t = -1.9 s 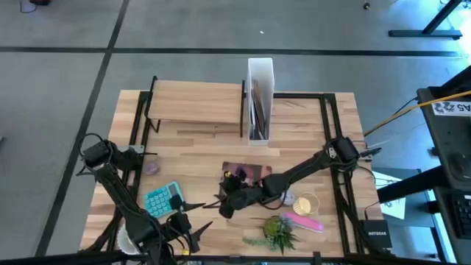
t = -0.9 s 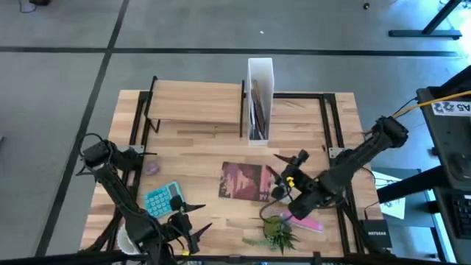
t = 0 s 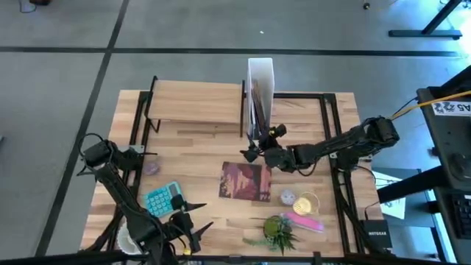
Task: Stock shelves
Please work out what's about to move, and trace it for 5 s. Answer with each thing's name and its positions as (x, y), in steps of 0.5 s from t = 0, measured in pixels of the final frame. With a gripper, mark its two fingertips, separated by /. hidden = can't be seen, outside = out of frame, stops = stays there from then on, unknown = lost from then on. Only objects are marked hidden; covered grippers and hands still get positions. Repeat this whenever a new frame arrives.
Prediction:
pink patterned notebook: (245, 182) (245, 182) (245, 182) (245, 182) (245, 182) (245, 182) (241, 184) (234, 189) (231, 191) hidden hidden
gray and teal magazine: (255, 115) (254, 113) (252, 112) (247, 110) (247, 158) (253, 174) (249, 180) (239, 184) (233, 188) stops
left gripper: (207, 203)/(213, 222) (207, 203)/(214, 221) (208, 203)/(214, 221) (208, 203)/(214, 221) (208, 203)/(214, 221) (208, 202)/(215, 220) (205, 195)/(213, 211) (193, 189)/(202, 201) (195, 188)/(205, 198) (197, 189)/(206, 198) (198, 191)/(206, 200)
right gripper: (247, 135)/(257, 131) (248, 129)/(255, 126) (250, 122)/(253, 121) (249, 131)/(252, 130) (254, 176)/(257, 174) (256, 186)/(260, 184) (246, 187)/(250, 185) (235, 189)/(238, 188) (226, 193)/(230, 191) (230, 194)/(235, 192) (238, 194)/(242, 191)

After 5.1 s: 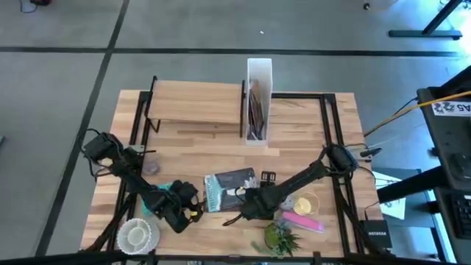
right gripper: (239, 194)/(244, 191) (241, 199)/(245, 196) (242, 200)/(245, 197) (243, 199)/(247, 195) (250, 196)/(255, 187) (257, 177)/(263, 166) (251, 131)/(260, 127) (249, 100)/(259, 99) (250, 102)/(258, 101) (251, 99)/(257, 99) (252, 93)/(258, 95)

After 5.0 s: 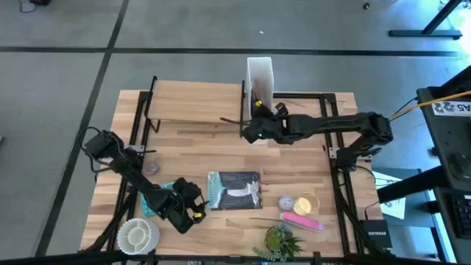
brown and green magazine: (255, 110) (255, 110) (255, 107) (255, 93) (246, 144) (238, 186) (236, 189) (237, 191) stops
left gripper: (201, 194)/(208, 201) (202, 194)/(210, 202) (202, 194)/(210, 202) (202, 194)/(210, 202) (200, 188)/(208, 199) (197, 183)/(205, 195) (193, 182)/(202, 192) (198, 190)/(207, 199) (201, 192)/(209, 202) (203, 193)/(211, 203) (202, 189)/(210, 200)
right gripper: (252, 93)/(258, 95) (252, 91)/(256, 92) (251, 94)/(255, 94) (262, 103)/(265, 102) (254, 150)/(258, 149) (247, 188)/(251, 187) (242, 194)/(246, 193) (243, 196)/(246, 195) (242, 195)/(246, 193) (241, 196)/(246, 191) (251, 183)/(258, 174)

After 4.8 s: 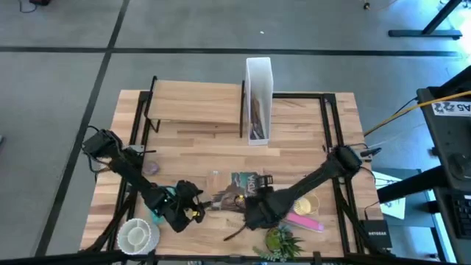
brown and green magazine: (256, 118) (256, 118) (256, 118) (255, 115) (254, 107) (244, 137) (239, 171) (236, 181) (234, 188) (234, 185) (234, 178)
left gripper: (204, 191)/(212, 202) (199, 185)/(207, 197) (199, 185)/(208, 196) (199, 185)/(208, 196) (199, 185)/(208, 196) (198, 188)/(205, 201) (197, 195)/(199, 213) (197, 193)/(200, 211) stops
right gripper: (242, 199)/(249, 190) (264, 160)/(272, 150) (252, 130)/(261, 124) (254, 119)/(259, 118) (255, 119)/(258, 119) (254, 153)/(257, 151) (252, 187)/(255, 185) (250, 198)/(253, 196) (249, 206)/(252, 203) (248, 200)/(251, 198) (247, 198)/(250, 193)

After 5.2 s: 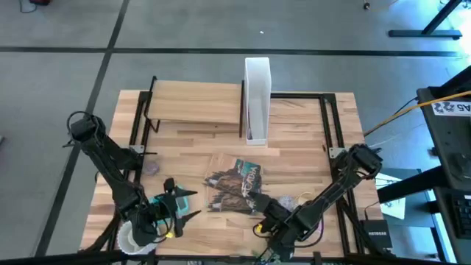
potted succulent plant: (277, 244) (269, 239) (271, 239) (274, 247) (271, 249) (266, 241) (267, 237) (268, 235) (271, 233) stops
left gripper: (198, 192)/(202, 211) (219, 211)/(219, 230) (239, 236)/(233, 253) (252, 239)/(246, 253) (261, 243)/(254, 257) (269, 231)/(262, 245) (254, 222)/(251, 236) (234, 214)/(234, 229) (217, 208)/(220, 224) (211, 208)/(214, 224) (211, 207)/(215, 223)
right gripper: (246, 199)/(250, 192) (255, 207)/(261, 198) (276, 253)/(280, 241) (274, 254)/(279, 234) (260, 242)/(265, 230) (255, 234)/(261, 223) (253, 227)/(262, 216) (252, 220)/(264, 209) (250, 200)/(263, 189) (243, 137)/(254, 131) (244, 121)/(252, 119)

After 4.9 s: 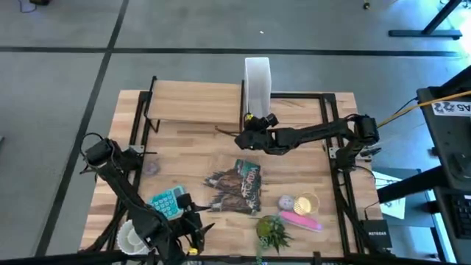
pink patterned notebook: (249, 121) (249, 118) (246, 121) (239, 142) (230, 171) (230, 176) (230, 178) (230, 178) (229, 178) (228, 180) (226, 182)
left gripper: (211, 208)/(215, 223) (213, 206)/(216, 222) (214, 209)/(217, 225) (210, 210)/(215, 227) (201, 196)/(209, 211) (198, 176)/(207, 189) (199, 180)/(207, 192) (201, 194)/(206, 203) (207, 208)/(210, 213) (211, 202)/(216, 208) (208, 200)/(214, 207)
right gripper: (243, 122)/(252, 119) (247, 118)/(250, 117) (254, 136)/(257, 135) (253, 164)/(256, 162) (245, 190)/(248, 188) (243, 192)/(246, 190) (242, 195)/(247, 191) (238, 190)/(248, 188) (235, 178)/(244, 182) (235, 176)/(243, 182) (237, 181)/(243, 187)

